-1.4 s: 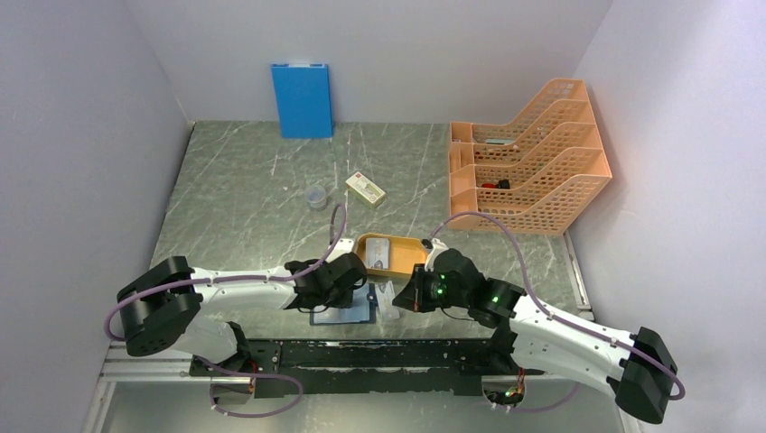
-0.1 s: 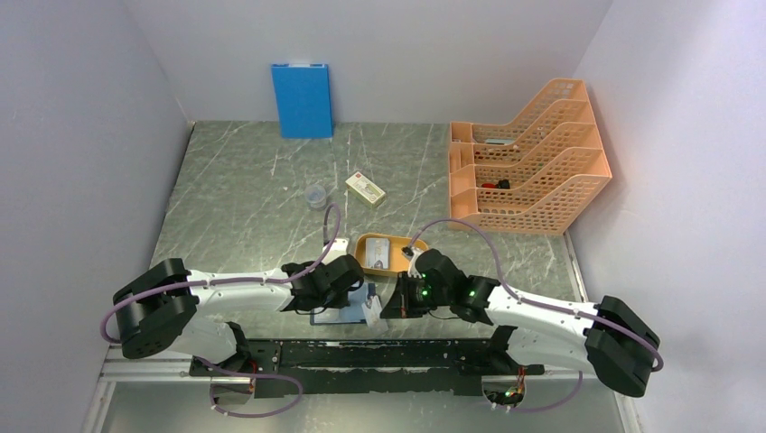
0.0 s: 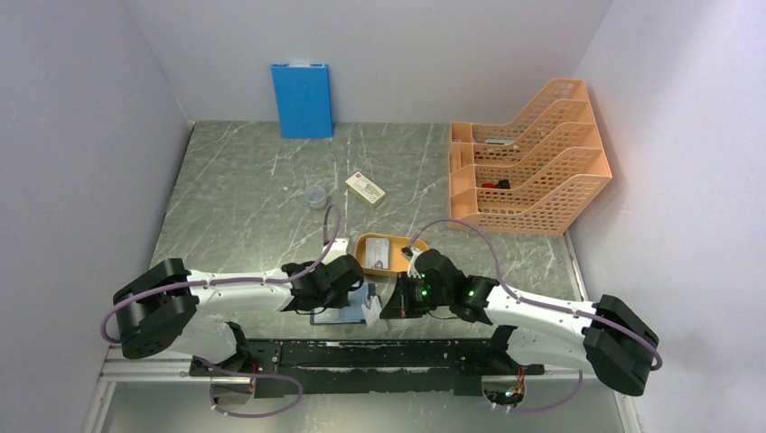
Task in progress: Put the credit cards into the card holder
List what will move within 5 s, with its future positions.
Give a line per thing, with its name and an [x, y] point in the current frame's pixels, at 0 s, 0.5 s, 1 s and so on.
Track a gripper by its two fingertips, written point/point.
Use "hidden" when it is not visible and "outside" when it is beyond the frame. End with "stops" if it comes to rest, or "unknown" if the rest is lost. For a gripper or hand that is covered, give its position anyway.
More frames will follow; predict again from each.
silver credit card: [372, 311] [363, 312] [354, 314] [344, 315] [351, 307] [353, 308] [348, 310] [347, 307] [346, 303] [342, 303] [337, 304]
robot's left gripper: [344, 297]/[344, 297] [339, 297]/[345, 298] [335, 288]/[347, 288] [317, 288]/[330, 287] [306, 293]/[318, 292] [295, 312]/[304, 309] [299, 312]/[307, 310] stops
robot's right gripper: [381, 315]/[381, 315] [376, 318]/[376, 318] [367, 316]/[367, 316] [351, 315]/[351, 315] [355, 302]/[355, 302] [356, 306]/[356, 306] [352, 307]/[352, 307] [351, 301]/[351, 301] stops

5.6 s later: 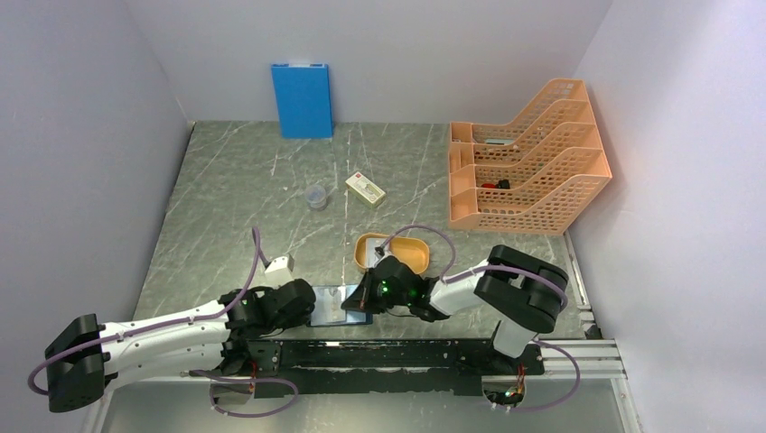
robot's left gripper: [304, 313]/[309, 312] [306, 313]/[310, 312] [308, 314]/[312, 313] [302, 315]/[308, 314] [292, 312]/[305, 308] [291, 305]/[314, 299] [293, 308]/[315, 303] [301, 315]/[322, 311] [314, 310]/[335, 307] [310, 309]/[331, 306] [301, 298]/[323, 294]
robot's right gripper: [343, 306]/[343, 306] [334, 307]/[336, 307] [329, 309]/[337, 310] [327, 305]/[341, 306] [364, 284]/[380, 282] [365, 293]/[390, 288] [360, 299]/[382, 293] [367, 301]/[380, 298] [383, 296]/[390, 294] [380, 289]/[396, 287] [379, 242]/[399, 243]

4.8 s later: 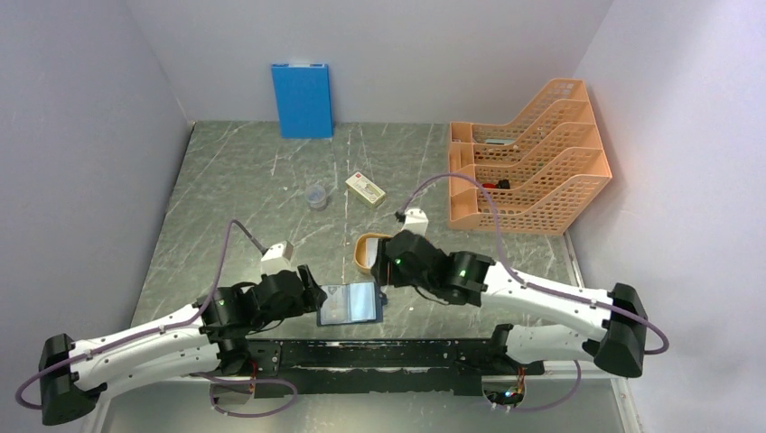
silver credit card: [377, 252] [377, 252] [377, 252] [378, 252] [381, 252] [379, 251] [384, 249] [381, 253] [378, 309] stops
robot's left gripper: [303, 298]/[325, 294] [300, 300]/[322, 296] [299, 302]/[322, 299] [300, 303]/[322, 300] [300, 303]/[323, 300] [300, 303]/[323, 299] [300, 297]/[322, 293] [299, 288]/[321, 285] [323, 292]/[344, 292] [336, 297]/[357, 297] [343, 299]/[361, 300]
robot's right gripper: [373, 268]/[393, 266] [384, 244]/[404, 248] [378, 256]/[397, 260] [382, 256]/[390, 258] [388, 256]/[393, 257] [390, 253]/[390, 253] [393, 248]/[393, 248] [387, 253]/[387, 253] [388, 317]/[388, 317] [385, 312]/[385, 312] [382, 312]/[382, 312]

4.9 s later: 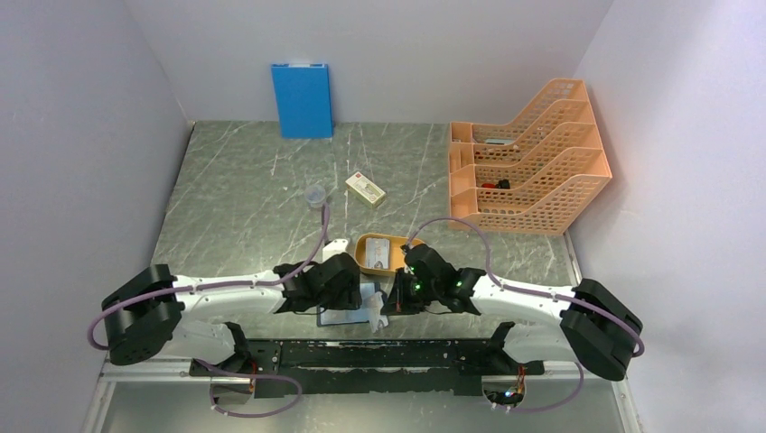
silver credit card: [376, 312] [381, 309] [387, 310] [382, 310] [379, 311] [376, 314] [370, 315] [362, 310] [355, 302] stops
robot's left gripper: [342, 299]/[361, 301] [348, 299]/[358, 300] [350, 299]/[350, 299] [350, 299]/[350, 299] [350, 299]/[350, 299] [350, 299]/[350, 299] [340, 298]/[350, 299] [328, 291]/[340, 291] [315, 295]/[326, 294] [299, 307]/[309, 304] [295, 314]/[305, 312]
robot's right gripper: [382, 312]/[383, 312] [386, 311]/[386, 311] [393, 310]/[393, 311] [388, 311]/[388, 311] [386, 312]/[386, 312] [383, 315]/[383, 315] [376, 317]/[376, 317] [355, 309]/[355, 309] [351, 301]/[351, 301] [362, 301]/[362, 301] [358, 302]/[358, 302]

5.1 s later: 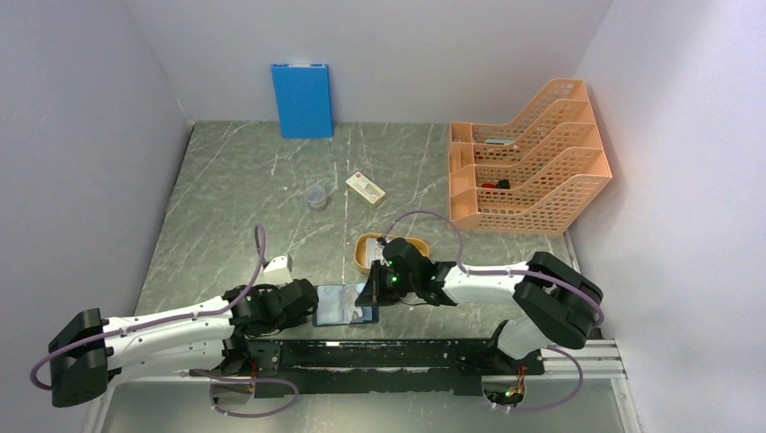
silver credit card: [354, 304] [350, 304] [343, 304] [339, 304] [338, 304] [336, 304] [332, 306] stops
robot's right gripper: [357, 303]/[357, 303] [354, 304]/[354, 304] [349, 304]/[349, 305] [345, 304]/[346, 304] [347, 302]/[347, 302] [343, 303]/[343, 303] [335, 305]/[335, 305] [331, 308]/[340, 309] [327, 312]/[336, 312] [340, 296]/[359, 294] [371, 301]/[383, 299]

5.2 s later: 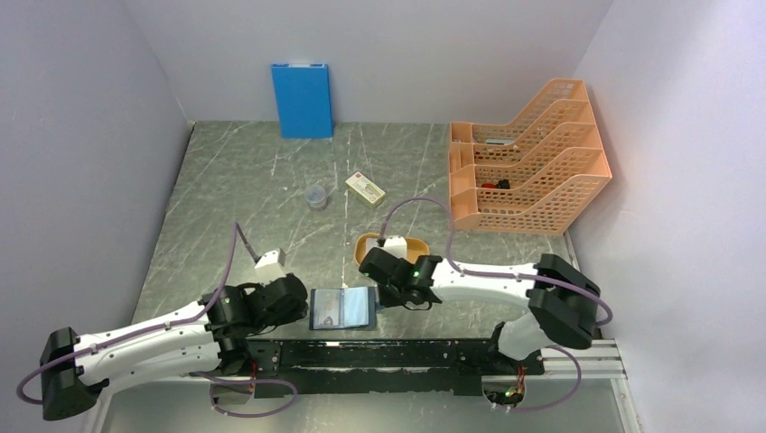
robot's left gripper: [296, 308]/[307, 305] [300, 310]/[309, 308] [301, 311]/[307, 310] [322, 307]/[325, 306] [321, 301]/[326, 301] [306, 301]/[311, 300] [298, 294]/[308, 291] [299, 290]/[317, 286] [307, 297]/[326, 295] [311, 302]/[329, 301] [322, 302]/[325, 302]
robot's right gripper: [383, 299]/[384, 299] [370, 292]/[370, 291] [340, 297]/[340, 297] [339, 289]/[339, 289] [335, 293]/[336, 293] [322, 301]/[327, 300] [319, 292]/[339, 287] [352, 306]/[360, 304] [342, 306]/[350, 304] stops

